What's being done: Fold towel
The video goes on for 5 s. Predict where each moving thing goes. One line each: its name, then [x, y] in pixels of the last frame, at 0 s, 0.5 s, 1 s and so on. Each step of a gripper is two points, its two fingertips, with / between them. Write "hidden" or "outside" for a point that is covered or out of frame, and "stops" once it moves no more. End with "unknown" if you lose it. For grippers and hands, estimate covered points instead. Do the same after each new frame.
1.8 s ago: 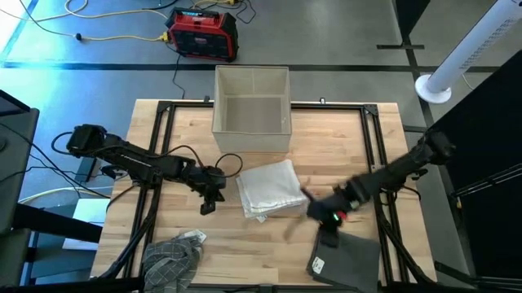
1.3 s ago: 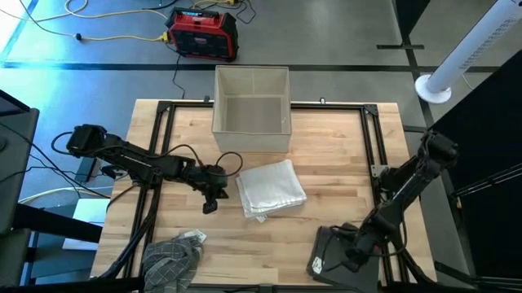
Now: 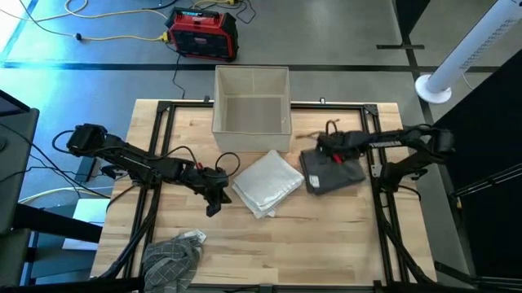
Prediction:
white folded towel: [268, 183] [268, 183] [268, 183] [266, 184] [266, 185] [263, 189] [265, 198] [268, 197] [277, 195] [288, 190] [323, 146]
dark gray folded towel: [332, 169] [331, 160] [330, 150] [329, 147] stops
robot's right gripper: [336, 155]/[336, 155] [335, 131]/[335, 131] [326, 152]/[326, 152] [316, 151]/[316, 151] [302, 166]/[302, 166] [291, 195]/[291, 195] [289, 196]/[290, 196] [289, 193]/[296, 189] [284, 195]/[289, 192] [308, 182]/[309, 181] [331, 141]/[332, 141]

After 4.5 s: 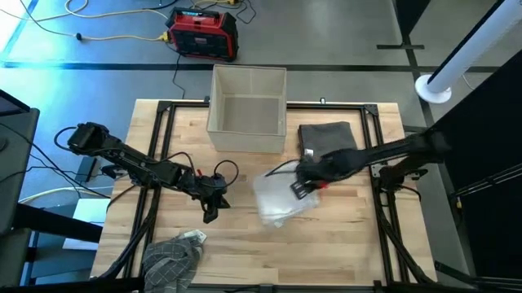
white folded towel: [285, 194] [323, 147] [324, 127] [319, 130] [326, 137] [333, 141] stops
gray checked towel: [172, 264] [172, 264] [172, 264] [172, 264] [172, 264] [172, 264] [172, 264] [172, 264] [172, 264] [172, 264] [197, 245]
robot's left gripper: [229, 207]/[229, 207] [229, 205]/[229, 205] [228, 205]/[228, 205] [229, 201]/[229, 201] [228, 200]/[228, 200] [228, 200]/[228, 200] [227, 202]/[227, 202] [211, 222]/[211, 222] [178, 245]/[174, 253] [188, 239]/[182, 251] [201, 228]/[200, 229]
robot's right gripper: [304, 184]/[306, 183] [331, 143]/[333, 143] [330, 120]/[332, 120] [323, 123]/[324, 123] [346, 134]/[348, 134] [358, 141]/[361, 140] [349, 135]/[362, 132] [330, 145]/[340, 139] [330, 149]/[341, 142] [321, 165]/[331, 160] [311, 173]/[318, 167]

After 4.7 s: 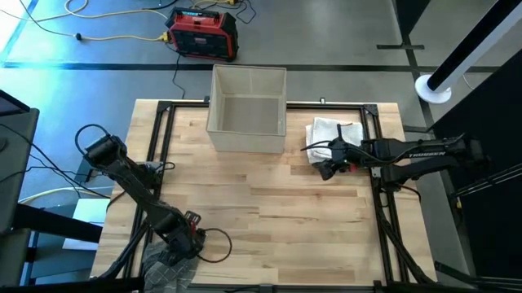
gray checked towel: [171, 264] [219, 230] [277, 209] [266, 208] [264, 211] stops
robot's left gripper: [186, 241]/[183, 247] [228, 207]/[228, 208] [254, 185]/[254, 187] [212, 185]/[213, 196] [213, 196]/[213, 205] [223, 199]/[224, 208] [224, 197]/[225, 206] [225, 200]/[226, 209] [225, 200]/[225, 209] [234, 191]/[234, 201] [246, 178]/[245, 190]
robot's right gripper: [317, 168]/[327, 163] [309, 178]/[315, 170] [307, 177]/[312, 168] [306, 183]/[311, 173] [278, 193]/[283, 182] [271, 195]/[274, 190] [272, 196]/[272, 196] [269, 186]/[273, 181] [271, 193]/[272, 192] [251, 185]/[251, 185] [251, 185]/[251, 185]

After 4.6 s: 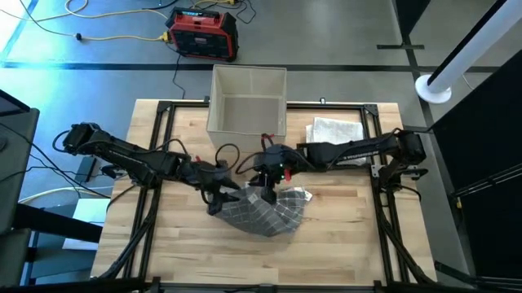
gray checked towel: [261, 210] [260, 210] [260, 210] [259, 209] [256, 208] [249, 207] stops
robot's left gripper: [241, 189]/[240, 199] [244, 176]/[244, 189] [251, 181]/[249, 194] [250, 184]/[250, 185] [230, 177]/[230, 178] [189, 198]/[189, 198] [183, 199]/[183, 199] [187, 198]/[187, 198] [191, 190]/[191, 190] [199, 181]/[199, 181] [195, 190]/[195, 190]
robot's right gripper: [249, 183]/[249, 183] [252, 186]/[252, 186] [250, 188]/[250, 188] [251, 184]/[251, 182] [288, 174]/[289, 169] [298, 192]/[298, 188] [286, 181]/[288, 172] [282, 187]/[283, 178] [283, 180]/[283, 180] [293, 163]/[293, 163] [289, 181]/[289, 174]

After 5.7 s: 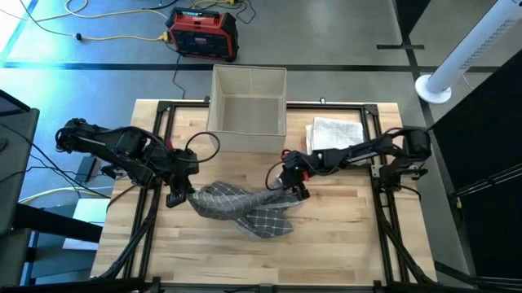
gray checked towel: [247, 208] [247, 208] [248, 203] [252, 181] [254, 141] [261, 140] [265, 172] [271, 202] [271, 201] [261, 187] [268, 210]
robot's left gripper: [193, 191]/[193, 191] [194, 190]/[194, 190] [197, 185]/[197, 185] [201, 146]/[201, 146] [174, 88]/[174, 88] [168, 100]/[168, 100] [143, 132]/[143, 132] [144, 149]/[144, 149] [199, 140]/[199, 141] [168, 134]/[168, 135] [131, 188]/[131, 188]
robot's right gripper: [283, 188]/[280, 179] [283, 188]/[282, 185] [282, 175]/[282, 175] [297, 154]/[297, 154] [338, 92]/[338, 92] [335, 103]/[335, 103] [391, 151]/[391, 151] [398, 166]/[398, 166] [360, 155]/[360, 155] [352, 153]/[352, 153] [416, 223]/[416, 223]

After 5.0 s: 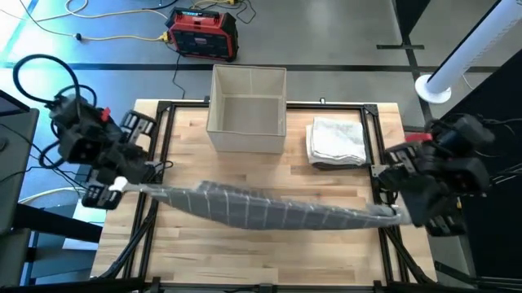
gray checked towel: [268, 210] [208, 234] [201, 209] [232, 176] [240, 159] [239, 160] [239, 163] [242, 174] [245, 186] [244, 189] [238, 188]
robot's left gripper: [131, 188]/[131, 188] [123, 200]/[123, 200] [193, 149]/[193, 149] [210, 119]/[210, 119] [225, 60]/[225, 60] [220, 106]/[220, 106] [221, 110]/[221, 110] [234, 94]/[234, 94] [215, 142]/[215, 142] [191, 186]/[191, 187] [180, 191]/[180, 191]
robot's right gripper: [416, 223]/[416, 223] [442, 210]/[442, 210] [318, 147]/[318, 147] [285, 169]/[285, 168] [254, 153]/[254, 153] [254, 148]/[254, 148] [233, 168]/[233, 158] [254, 204]/[250, 198] [280, 200]/[278, 193] [291, 207]/[290, 201] [278, 203]/[279, 198]

